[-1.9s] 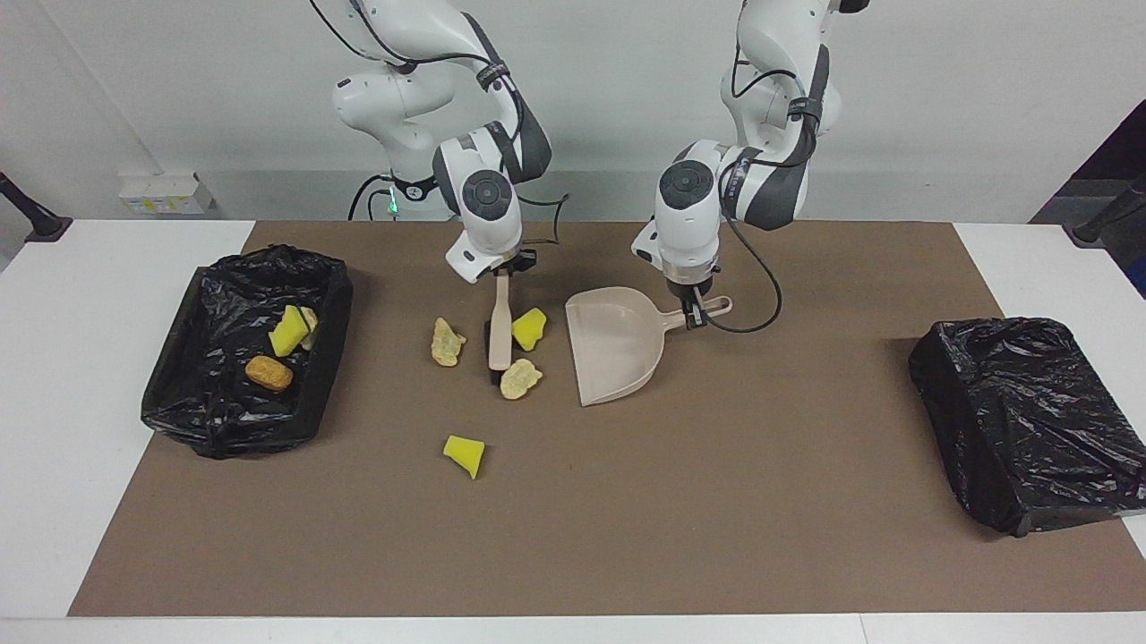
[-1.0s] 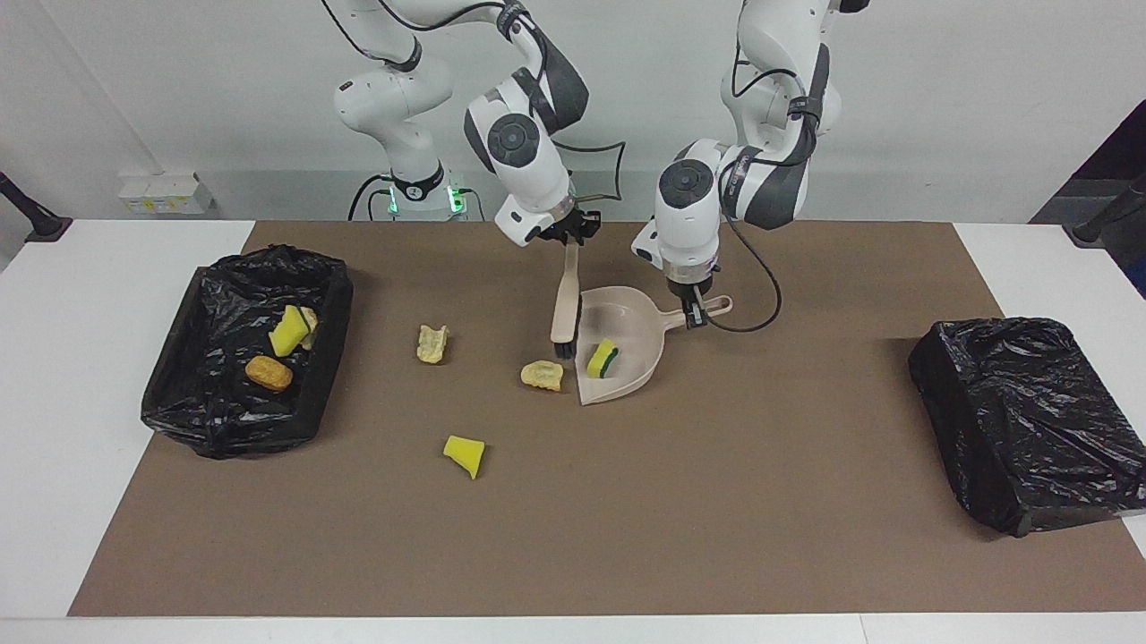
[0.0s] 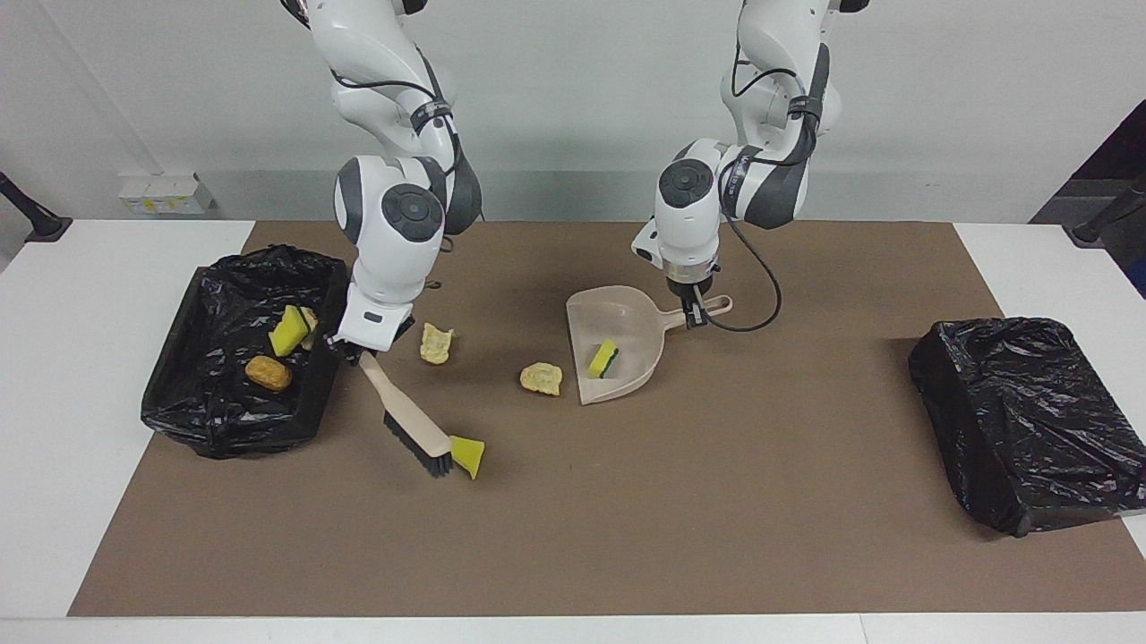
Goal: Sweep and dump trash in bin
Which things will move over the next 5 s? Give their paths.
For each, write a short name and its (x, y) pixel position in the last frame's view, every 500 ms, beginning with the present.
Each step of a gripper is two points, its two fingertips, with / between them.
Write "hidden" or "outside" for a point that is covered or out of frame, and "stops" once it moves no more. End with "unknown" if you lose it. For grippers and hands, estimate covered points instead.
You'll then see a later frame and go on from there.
beige hand brush: (405, 413) (427, 413) (479, 369) (498, 350) (501, 344) (502, 347) (544, 318) (559, 284) (507, 276) (402, 309) (397, 318)
beige dustpan: (623, 340) (623, 340) (623, 340) (618, 338) (614, 337) (611, 339) (607, 340) (603, 342) (603, 342) (596, 340) (590, 337)
yellow-green sponge piece: (466, 454) (469, 456) (503, 418) (520, 400) (523, 395) (519, 402) (550, 380) (565, 362) (563, 366) (548, 366) (540, 362)
croissant piece: (541, 377) (541, 377) (541, 377) (548, 369) (552, 364) (555, 365) (574, 354) (587, 338) (578, 336) (561, 334) (556, 331)
robot's left gripper: (688, 314)/(692, 328) (688, 314)/(692, 327) (688, 314)/(692, 327) (680, 311)/(684, 324) (677, 311)/(681, 324) (675, 312)/(679, 325) (671, 314)/(675, 327) (666, 315)/(671, 328) (667, 315)/(671, 328) (653, 316)/(656, 329) (651, 317)/(654, 330)
robot's right gripper: (353, 363)/(368, 358) (377, 363)/(390, 357) (436, 318)/(448, 312) (472, 291)/(483, 286) (453, 305)/(465, 300) (487, 294)/(499, 291) (534, 255)/(546, 251) (540, 224)/(551, 219) (455, 231)/(468, 228) (368, 257)/(382, 256) (395, 265)/(408, 264)

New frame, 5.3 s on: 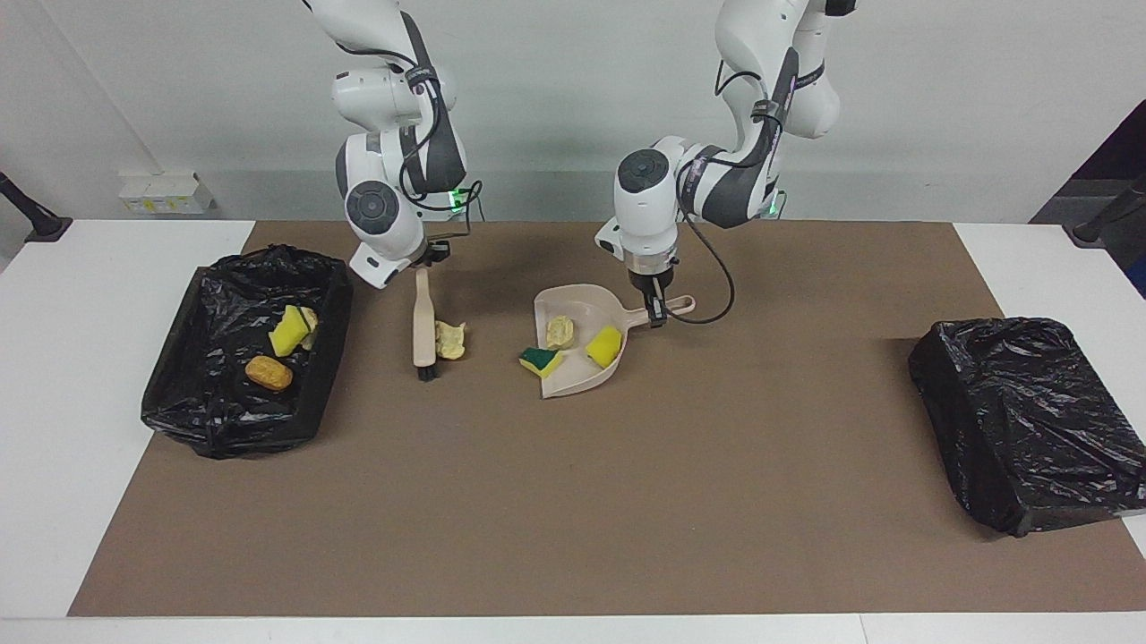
beige hand brush: (423, 318) (530, 311) (545, 306) (527, 304) (466, 296) (498, 317) (539, 311) (545, 297) (535, 294) (518, 285) (517, 275)
beige dustpan: (591, 336) (594, 329) (595, 329) (595, 329) (595, 329) (595, 329) (595, 329) (597, 331) (604, 336) (614, 343) (709, 361)
yellow-green sponge piece: (603, 345) (607, 336) (609, 336) (609, 336) (609, 336) (609, 336) (609, 336) (611, 338) (618, 344) (627, 353) (729, 371)
yellow-green sponge piece: (541, 361) (578, 361) (579, 362) (577, 363) (577, 363) (577, 363) (580, 362) (584, 363) (590, 368) (597, 375) (704, 397)
croissant piece: (559, 329) (583, 320) (590, 319) (585, 322) (584, 322) (584, 322) (587, 322) (589, 324) (595, 329) (604, 336) (701, 353)
croissant piece: (449, 340) (556, 331) (566, 328) (559, 330) (544, 334) (539, 336) (561, 330) (568, 330) (572, 335) (578, 341) (675, 362)
robot's left gripper: (653, 310)/(656, 324) (654, 306)/(657, 319) (654, 306)/(657, 319) (655, 306)/(658, 319) (655, 307)/(659, 320) (656, 307)/(659, 320) (656, 307)/(660, 320) (656, 307)/(660, 320) (665, 315)/(669, 328) (687, 331)/(690, 345) (778, 344)/(784, 358)
robot's right gripper: (438, 265)/(450, 264) (526, 260)/(537, 258) (533, 255)/(545, 252) (471, 232)/(484, 229) (457, 261)/(470, 259) (524, 266)/(536, 263) (538, 254)/(550, 252) (534, 247)/(546, 244) (531, 239)/(543, 237) (492, 228)/(505, 226) (493, 223)/(507, 221)

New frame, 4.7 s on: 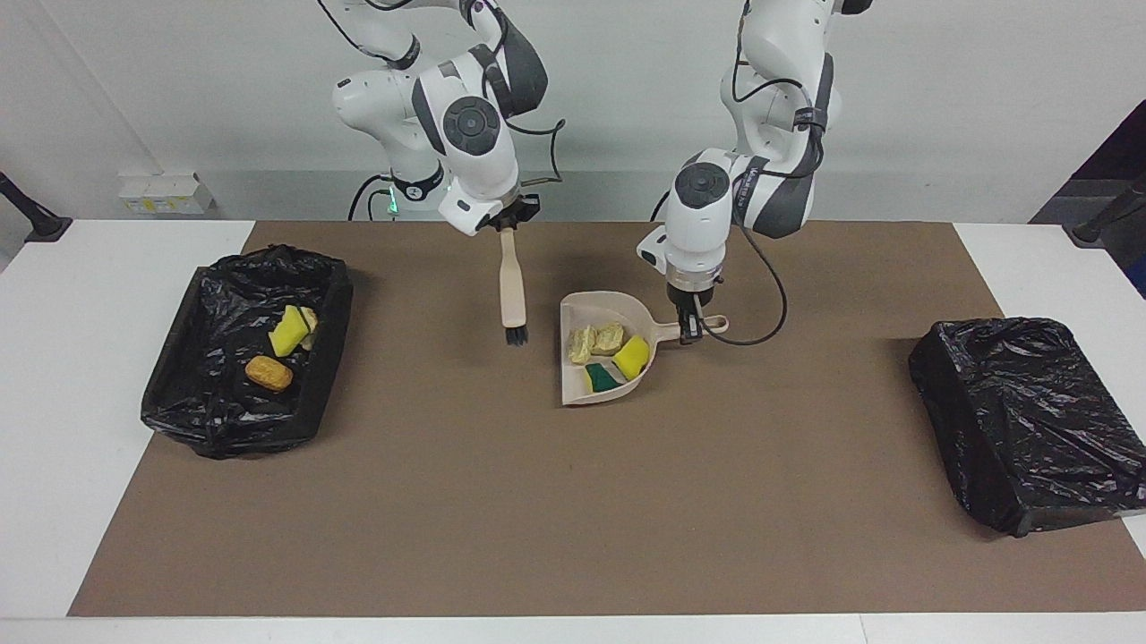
beige hand brush: (512, 283) (519, 270) (581, 256) (597, 270) stops
beige dustpan: (618, 345) (758, 370) (893, 355) (1031, 348) (1106, 367) (1128, 379) (1136, 369) (1136, 350) (1097, 354) (960, 362) (788, 385)
yellow-green sponge piece: (630, 356) (781, 379) (921, 362) (1067, 351) (1135, 368) (1121, 380) (1070, 387) (1040, 401) hidden hidden (1040, 401)
yellow-green sponge piece: (600, 377) (759, 407) (910, 396) (1064, 386) (1132, 400) (1119, 416) (1072, 423) (1042, 428) stops
croissant piece: (607, 338) (751, 361) (882, 344) (1024, 338) (1098, 350) (1085, 360) (1024, 367) (990, 379) stops
croissant piece: (580, 343) (726, 371) (866, 360) (1007, 352) (1078, 369) (1052, 398) (1003, 416) stops
robot's left gripper: (702, 333)/(706, 347) (820, 345)/(829, 359) (946, 319)/(962, 333) (1102, 298)/(1124, 311) outside outside outside outside outside (962, 344)/(967, 361) (797, 350)/(807, 365)
robot's right gripper: (485, 227)/(498, 225) (509, 214)/(523, 213) (576, 205)/(588, 204) (593, 225)/(605, 225) (584, 227)/(597, 227) (588, 238)/(600, 238) (584, 239)/(595, 239) (573, 240)/(607, 240) (554, 272)/(599, 271) (482, 306)/(532, 308) (399, 328)/(454, 331)

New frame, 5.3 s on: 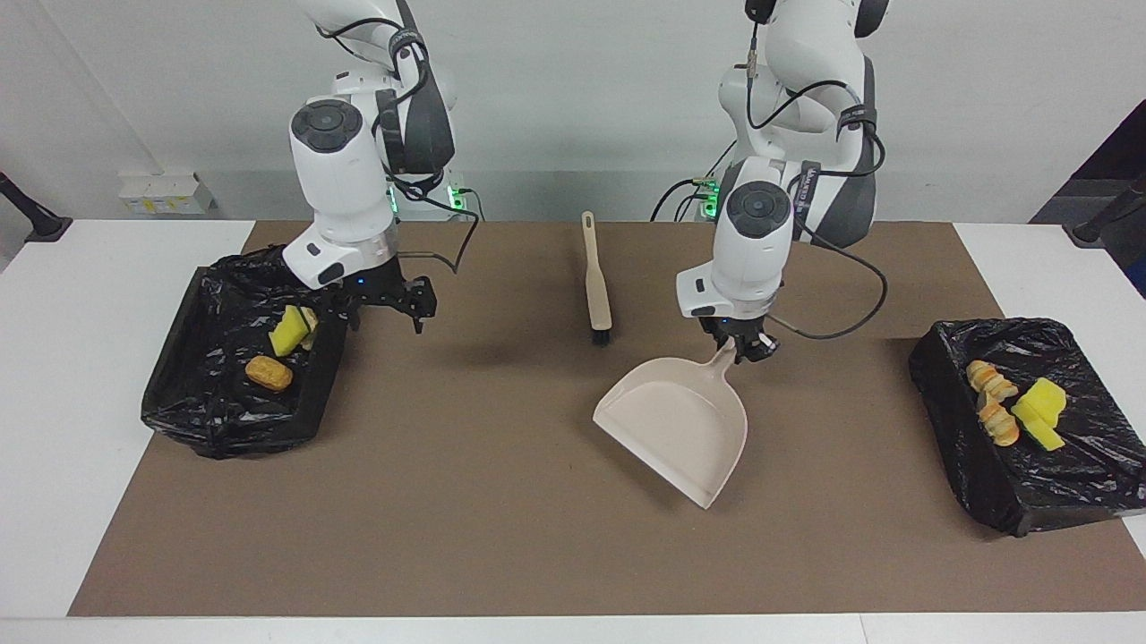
beige dustpan: (682, 420) (661, 434) (640, 431) (616, 445) (617, 454) stops
robot's left gripper: (721, 351)/(737, 360) (654, 353)/(672, 356) (635, 360)/(652, 362) (599, 380)/(616, 380) (598, 386)/(621, 385) (633, 386)/(686, 389) (774, 327)/(831, 335) (914, 295)/(981, 303) (933, 257)/(1001, 266) (913, 241)/(978, 251) (903, 240)/(965, 250)
robot's right gripper: (355, 325)/(414, 328) (280, 247)/(346, 251) (216, 195)/(283, 197) (211, 195)/(278, 195) (246, 203)/(313, 201) (248, 202)/(314, 203) (257, 204)/(322, 207) stops

